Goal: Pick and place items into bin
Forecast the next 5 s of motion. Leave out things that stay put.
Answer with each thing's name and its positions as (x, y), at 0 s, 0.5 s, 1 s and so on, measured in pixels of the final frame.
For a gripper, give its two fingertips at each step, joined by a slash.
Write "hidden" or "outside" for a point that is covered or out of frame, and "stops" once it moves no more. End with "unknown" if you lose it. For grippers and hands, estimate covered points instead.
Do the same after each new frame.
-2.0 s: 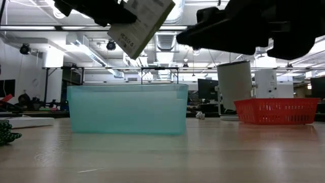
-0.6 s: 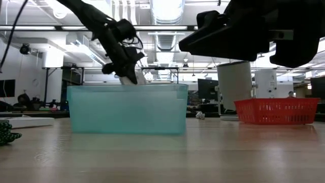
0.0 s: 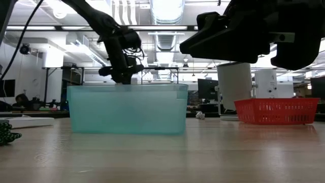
robot's left gripper: (126, 90)/(127, 90) (123, 98)/(124, 98) (122, 98)/(125, 98) (123, 97)/(127, 97) (119, 78)/(122, 78) (104, 57)/(106, 56) (83, 54)/(80, 52) (29, 76)/(22, 75) outside (6, 100)/outside outside

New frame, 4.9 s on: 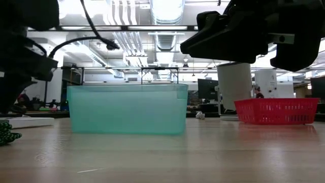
white box with green edge: (21, 122) (24, 123) (24, 123) (25, 123) (28, 122) (28, 121) (27, 120) (29, 117) (34, 108) (42, 96) (50, 89)
robot's left gripper: (1, 113)/outside (1, 120)/outside (0, 116)/outside (10, 120)/outside (12, 129)/outside (6, 131)/(4, 132) (6, 118)/(6, 118) (11, 110)/(11, 110) (22, 96)/(22, 96) (37, 73)/(37, 73) (43, 66)/(43, 66)

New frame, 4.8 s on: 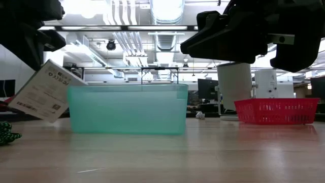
white box with green edge: (48, 91) (52, 86) (57, 81) (59, 79) (59, 78) (62, 76) (64, 74) (64, 75) (67, 75) (80, 68) (98, 49)
robot's left gripper: (40, 68)/(40, 68) (49, 57)/(49, 57) (50, 55)/(50, 55) (50, 55)/(50, 55) (51, 54)/(51, 54) (53, 52)/(53, 52) (56, 49)/(56, 49) (56, 49)/(56, 49) (56, 49)/(56, 49) (57, 44)/(46, 39) (66, 41)/(57, 38)
robot's right gripper: (187, 54)/(181, 52) (187, 54)/(181, 52) (154, 20)/(151, 19) (100, 47)/(101, 41) (78, 60)/(82, 54) (79, 61)/(82, 55) (79, 62)/(82, 56) (83, 65)/(83, 63) (83, 65)/(84, 64) (92, 57)/(93, 56) (115, 36)/(115, 36)

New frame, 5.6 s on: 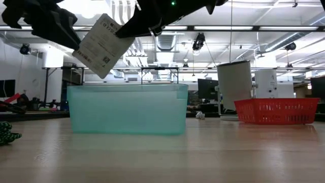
white box with green edge: (104, 46) (103, 44) (101, 43) (102, 45) (99, 46) (96, 44) (97, 42) (98, 40) (100, 41) (104, 42) (107, 44)
robot's left gripper: (83, 47)/(78, 48) (93, 49)/(89, 51) (98, 45)/(94, 45) (101, 44)/(100, 44) (97, 44)/(96, 44) (95, 43)/(94, 42) (95, 42)/(95, 41) (97, 38)/(96, 38) (98, 39)/(97, 39) (98, 40)/(97, 40) (106, 42)/(105, 42)
robot's right gripper: (117, 36)/(118, 36) (116, 34)/(117, 34) (115, 33)/(115, 33) (116, 34)/(116, 34) (117, 33)/(119, 35) (147, 17)/(147, 22) (182, 18)/(180, 23) (218, 13)/(211, 17) (200, 37)/(200, 37) (222, 32)/(222, 32) (238, 39)/(238, 39)

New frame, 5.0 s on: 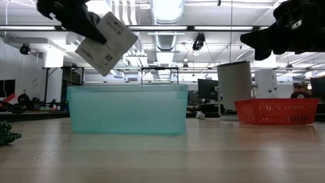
white box with green edge: (107, 44) (122, 47) (138, 50) (145, 58) (140, 68) (134, 74) (131, 79) (129, 85) (126, 90) (124, 92) (123, 93)
robot's left gripper: (106, 42)/(105, 42) (129, 51)/(129, 51) (141, 52)/(141, 51) (146, 53)/(146, 53) (138, 67)/(139, 67) (133, 70)/(134, 70) (128, 74)/(129, 74) (128, 80)/(128, 80) (127, 87)/(127, 87) (125, 88)/(125, 88) (124, 89)/(125, 89)
robot's right gripper: (238, 39)/(238, 39) (234, 43)/(233, 43) (233, 42)/(233, 42) (233, 41)/(233, 41) (233, 41)/(233, 41) (233, 41)/(233, 41) (233, 42)/(233, 42) (233, 42)/(233, 42) stops

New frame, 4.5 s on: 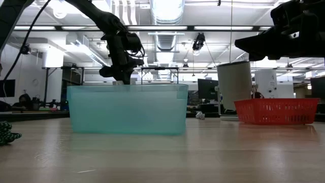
robot's left gripper: (125, 88)/(125, 88) (124, 89)/(125, 89) (124, 90)/(125, 90) (123, 93)/(124, 93) (122, 98)/(122, 98) (122, 98)/(124, 97) (121, 98)/(127, 96) (127, 91)/(135, 87) (136, 79)/(143, 75) (143, 66)/(148, 60) (119, 77)/(124, 74)

